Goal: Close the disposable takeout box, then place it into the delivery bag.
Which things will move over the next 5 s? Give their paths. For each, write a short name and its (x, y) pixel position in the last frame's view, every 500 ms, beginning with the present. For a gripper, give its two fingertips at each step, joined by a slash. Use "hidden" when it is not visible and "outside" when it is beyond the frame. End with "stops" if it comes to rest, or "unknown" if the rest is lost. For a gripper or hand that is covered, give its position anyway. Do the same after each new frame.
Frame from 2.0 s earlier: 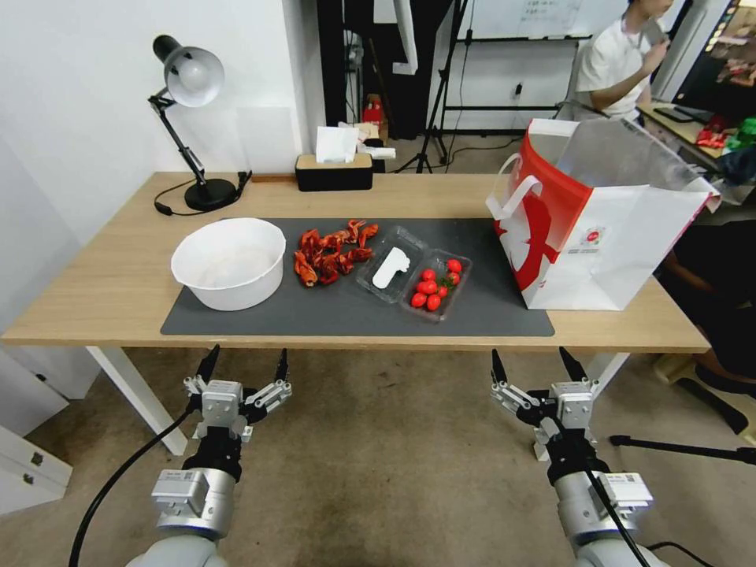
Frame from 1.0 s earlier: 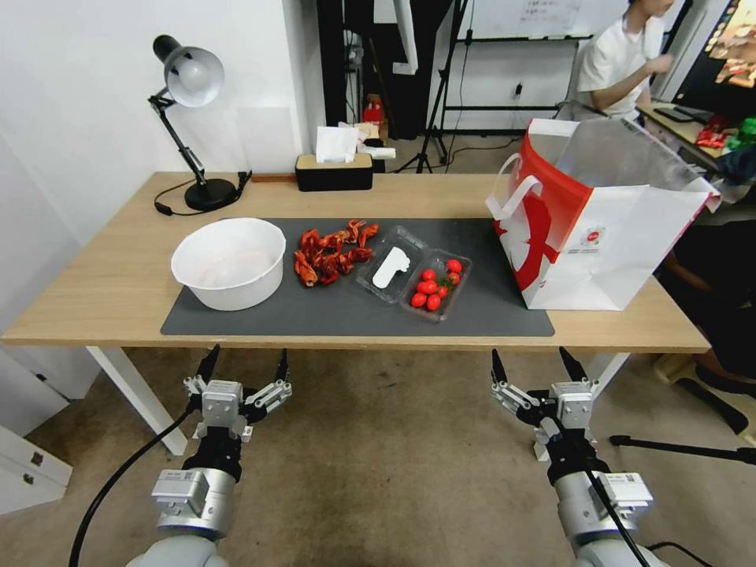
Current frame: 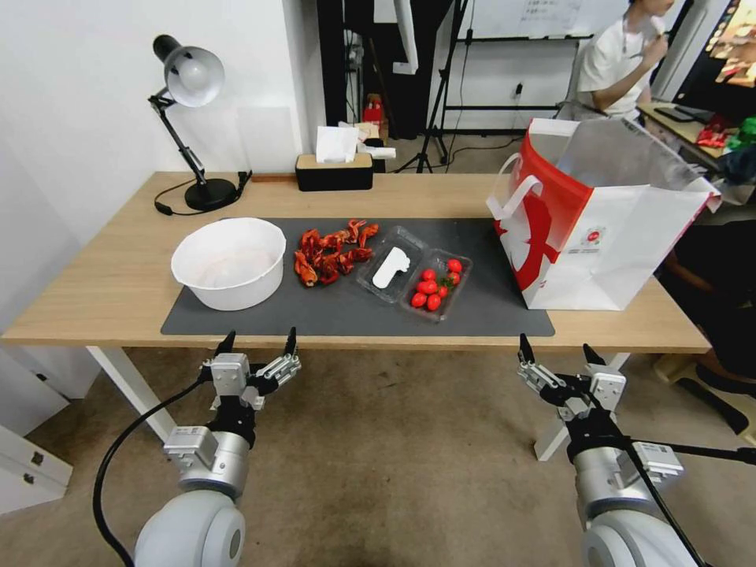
clear plastic box of cherry tomatoes: (415, 274) (415, 274) (415, 274) (415, 274) (415, 274) (415, 274) (415, 274) (415, 278) (415, 283) (415, 287) (415, 289)
robot's right gripper: (585, 343)/(525, 333) (571, 339)/(512, 331) (516, 320)/(466, 304) (493, 313)/(445, 298) (491, 308)/(443, 293) (493, 318)/(444, 306) (490, 319)/(442, 308) (504, 319)/(456, 308) (521, 316)/(472, 304) (518, 319)/(469, 304) (525, 311)/(476, 296)

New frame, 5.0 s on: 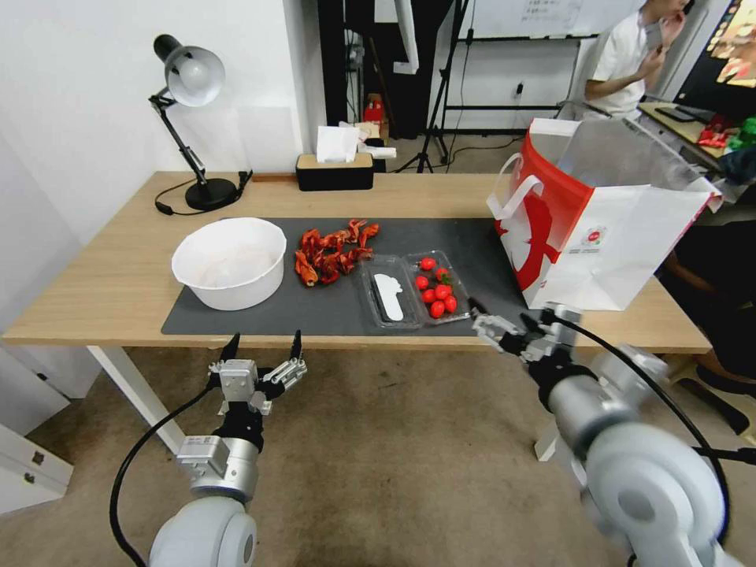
robot's left gripper: (241, 335)/(298, 332) (239, 338)/(297, 336) (239, 342)/(297, 340) (237, 348)/(295, 346) (306, 358)/(359, 353) (396, 363)/(434, 347) (422, 358)/(458, 345) (403, 330)/(438, 319) (422, 337)/(458, 328) (417, 335)/(453, 325) (405, 322)/(441, 311)
robot's right gripper: (522, 313)/(473, 297) (557, 316)/(498, 311) (561, 336)/(500, 333) (561, 343)/(500, 340) (567, 343)/(506, 339) (570, 342)/(509, 337) (568, 341)/(507, 336) (569, 341)/(507, 335) (578, 340)/(515, 334) stops

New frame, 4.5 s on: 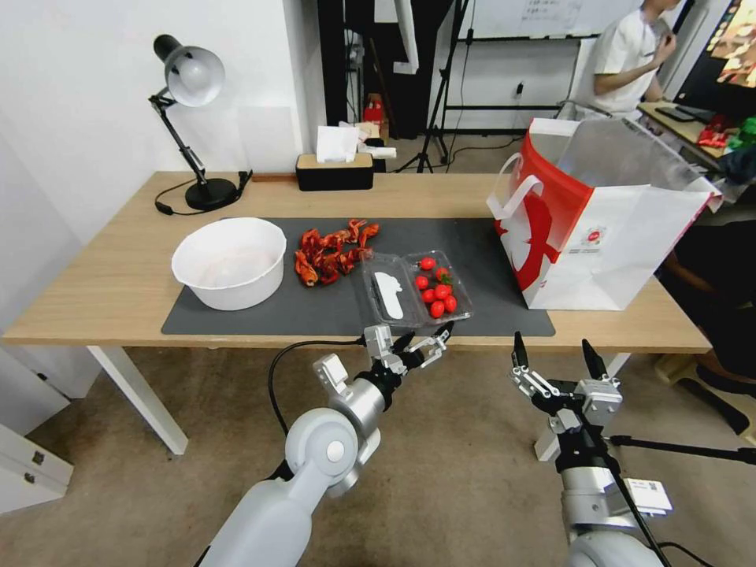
clear plastic box of cherry tomatoes: (415, 289) (417, 287) (420, 284) (429, 281) (435, 277) stops
robot's left gripper: (416, 335)/(453, 325) (403, 320)/(439, 308) (398, 306)/(433, 294) (405, 291)/(442, 278) (426, 282)/(462, 269) (444, 277)/(459, 271) (452, 283)/(452, 283) (458, 287)/(458, 287) stops
robot's right gripper: (583, 339)/(519, 332) (583, 339)/(519, 332) (582, 339)/(519, 332) (583, 339)/(519, 331) (588, 338)/(523, 330) (592, 334)/(527, 325) (586, 321)/(527, 309) (555, 310)/(512, 287) (515, 290)/(482, 263) (496, 287)/(466, 258) (488, 287)/(459, 259)

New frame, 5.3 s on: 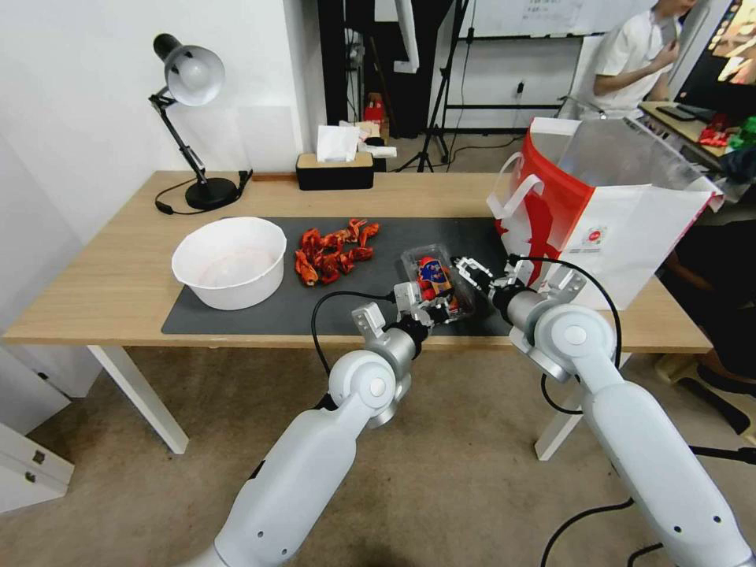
clear plastic box of cherry tomatoes: (437, 283) (438, 283) (438, 285) (439, 285) (439, 285) (439, 285) (439, 285) (438, 286) (438, 286) (442, 267) (446, 247)
robot's left gripper: (454, 292)/(454, 292) (455, 292)/(455, 292) (455, 293)/(455, 293) (456, 293)/(457, 293) (456, 294)/(456, 293) (453, 292)/(453, 292) (432, 280)/(446, 277) (362, 277)/(404, 279) (308, 285)/(359, 298) (270, 305)/(326, 319) (259, 314)/(315, 329)
robot's right gripper: (483, 284)/(454, 257) (472, 283)/(445, 256) (464, 283)/(445, 265) (457, 281)/(449, 273) (453, 280)/(453, 280) (456, 285)/(456, 284) (455, 284)/(455, 284) (454, 284)/(454, 283) (454, 283)/(454, 283) (457, 279)/(457, 279) (463, 257)/(463, 257)

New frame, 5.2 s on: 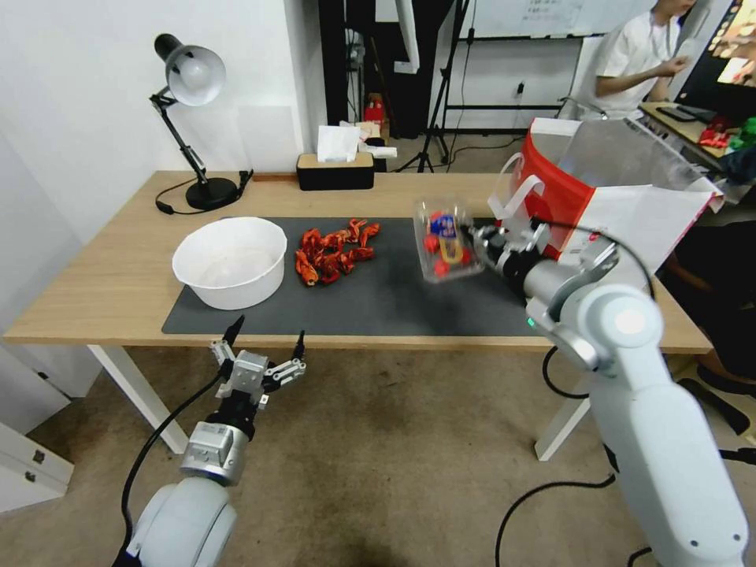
clear plastic box of cherry tomatoes: (448, 240) (513, 128) (650, 106) (601, 149) (608, 181) stops
robot's left gripper: (246, 317)/(304, 332) (240, 327)/(298, 340) (250, 332)/(307, 345) (253, 333)/(310, 347) (256, 335)/(312, 349) (257, 336)/(313, 349) (256, 338)/(311, 351) (249, 346)/(305, 356) (242, 348)/(297, 357) stops
robot's right gripper: (466, 229)/(466, 228) (545, 116)/(544, 116) (678, 103)/(678, 102) (632, 146)/(631, 138) (640, 148)/(635, 109) (547, 193)/(502, 193) (596, 331)/(536, 330) (592, 368)/(534, 362) (588, 367)/(529, 361) stops

